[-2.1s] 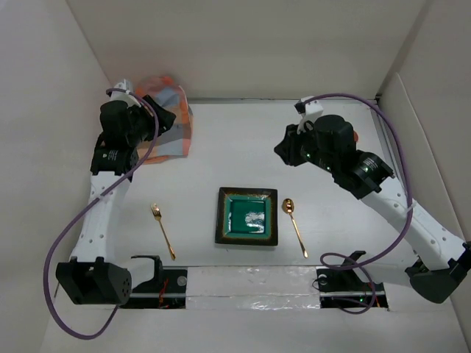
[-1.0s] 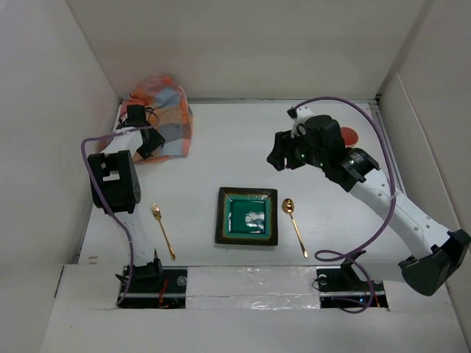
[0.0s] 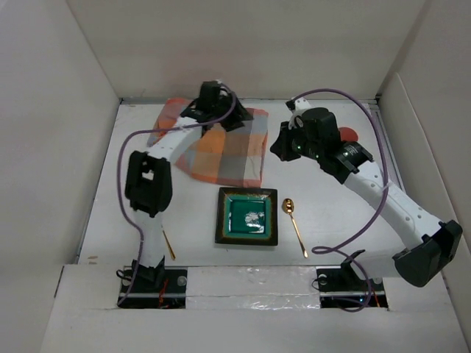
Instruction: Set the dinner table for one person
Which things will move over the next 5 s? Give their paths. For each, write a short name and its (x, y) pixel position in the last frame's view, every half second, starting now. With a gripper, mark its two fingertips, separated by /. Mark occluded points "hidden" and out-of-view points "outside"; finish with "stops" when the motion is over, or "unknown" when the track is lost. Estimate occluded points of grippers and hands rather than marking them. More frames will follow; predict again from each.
orange plaid cloth placemat: (216, 143) (219, 143) (219, 143) (219, 143) (219, 143) (219, 143) (218, 142) (225, 126) (236, 102) (236, 117) (235, 133)
robot's left gripper: (244, 123)/(252, 117) (171, 133)/(179, 129) (172, 138)/(179, 136) (174, 138)/(179, 137) (172, 138)/(173, 138) (166, 133)/(168, 132) (165, 140)/(167, 139) (161, 107)/(162, 106) (131, 45)/(133, 43) (164, 68)/(165, 66) (166, 115)/(167, 114)
robot's right gripper: (271, 148)/(271, 148) (262, 174)/(267, 174) (260, 180)/(267, 179) (261, 178)/(268, 177) (263, 181)/(273, 180) (258, 183)/(270, 183) (257, 181)/(257, 181) (270, 126)/(270, 126) (318, 67)/(318, 67) (299, 58)/(299, 58) (301, 119)/(301, 119)

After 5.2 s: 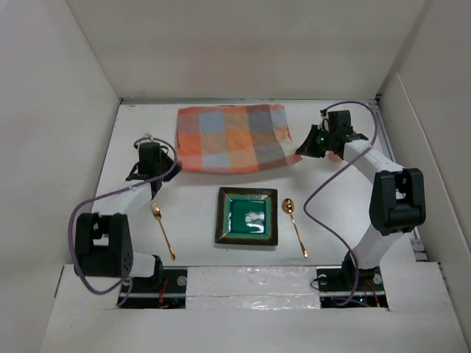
orange plaid cloth placemat: (235, 140) (240, 149) (241, 155) stops
green square plate: (247, 216) (247, 216) (247, 216) (247, 216) (247, 216) (244, 215) (248, 216) (259, 210) (240, 156) (233, 145) (237, 158)
robot's left gripper: (179, 166)/(180, 165) (183, 178)/(185, 177) (181, 187)/(183, 186) (175, 192)/(183, 185) (178, 176)/(186, 171) (182, 163)/(190, 158) (180, 158)/(188, 154) (173, 143)/(182, 139) (173, 137)/(181, 133) (174, 148)/(183, 144) (174, 150)/(183, 146)
robot's right gripper: (297, 151)/(297, 151) (301, 171)/(301, 171) (303, 186)/(303, 186) (302, 174)/(314, 179) (277, 221)/(288, 222) (266, 237)/(275, 240) (261, 232)/(261, 232) (283, 231)/(283, 231) (252, 147)/(252, 147) (254, 153)/(254, 153) (256, 168)/(256, 168)

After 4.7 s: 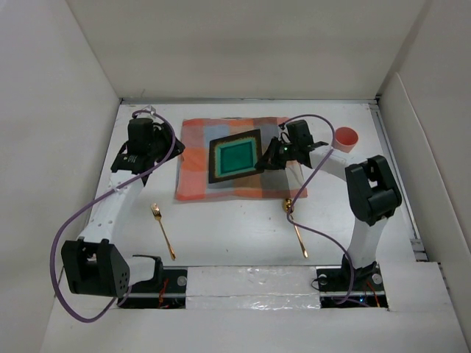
pink cup: (342, 144) (342, 144) (342, 144) (342, 144) (342, 144) (342, 144) (333, 135) (297, 108) (284, 122) stops
robot's left gripper: (174, 150)/(183, 146) (175, 151)/(183, 147) (176, 153)/(185, 149) (189, 148)/(191, 147) (194, 157)/(198, 155) (194, 158)/(198, 155) (193, 158)/(198, 155) (192, 158)/(197, 156) (191, 159)/(196, 157) (191, 160)/(195, 157) (190, 154)/(194, 152)
robot's right gripper: (256, 165)/(256, 165) (255, 169)/(259, 171) (263, 171)/(273, 175) (332, 104)/(338, 107) (332, 127)/(344, 131) (330, 130)/(339, 134) (331, 117)/(331, 117) (290, 100)/(290, 100) (278, 112)/(278, 112) (274, 116)/(278, 115) (276, 101)/(286, 100)

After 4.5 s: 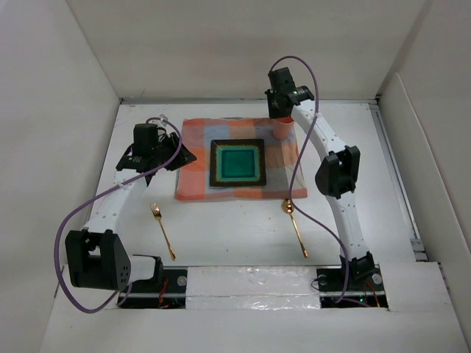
gold spoon: (295, 226) (295, 226) (295, 226) (295, 226) (294, 226) (285, 227) (282, 184) (279, 165) stops
robot's left gripper: (191, 160)/(195, 157) (190, 156)/(195, 153) (191, 148)/(192, 147) (190, 155)/(192, 155) (190, 159)/(192, 159) (190, 160)/(192, 159) (189, 164)/(191, 163) (187, 165)/(189, 165) (184, 168)/(187, 167) (176, 173)/(182, 171) (156, 215)/(163, 209)
robot's right gripper: (275, 116)/(277, 115) (274, 103)/(285, 102) (292, 185)/(292, 185) (294, 231)/(302, 233) (292, 228)/(298, 228) (287, 233)/(287, 233) (283, 183)/(283, 183) (281, 162)/(281, 162) (278, 165)/(278, 165) (278, 166)/(282, 166) (272, 172)/(277, 172)

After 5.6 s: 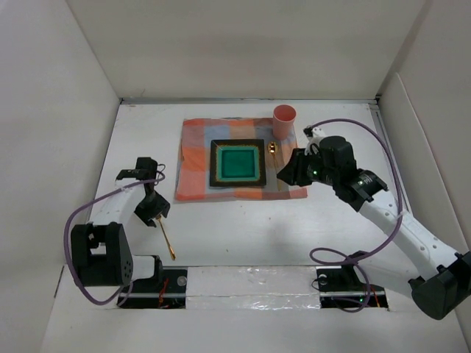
gold fork: (163, 230) (163, 230) (165, 229) (167, 225) (167, 225) (167, 225) (172, 219) (168, 211) (164, 169) (188, 155) (196, 160)
robot's left gripper: (155, 225)/(164, 217) (157, 226)/(164, 221) (159, 223)/(160, 222) (158, 212)/(160, 211) (158, 225)/(168, 215) (160, 222)/(165, 216) (166, 217)/(168, 215) (162, 211)/(163, 209) (155, 157)/(157, 156) (185, 147)/(188, 146) (195, 152)/(197, 152)
robot's right gripper: (277, 175)/(283, 174) (288, 154)/(294, 153) (292, 145)/(297, 144) (297, 144)/(302, 144) (292, 146)/(298, 147) (293, 145)/(298, 145) (292, 145)/(298, 145) (295, 144)/(302, 144) (293, 148)/(293, 148) (297, 152)/(299, 152) (296, 158)/(302, 159)

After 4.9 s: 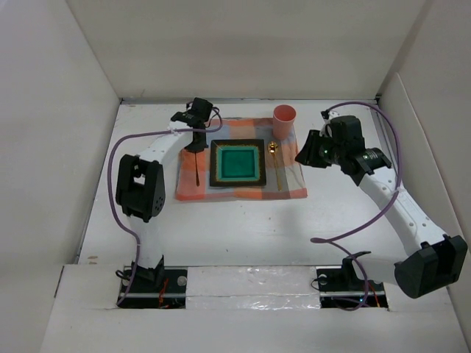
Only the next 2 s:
gold fork: (196, 159) (199, 166) stops
robot's left gripper: (194, 151)/(196, 151) (198, 157)/(200, 157) (198, 163)/(200, 163) stops

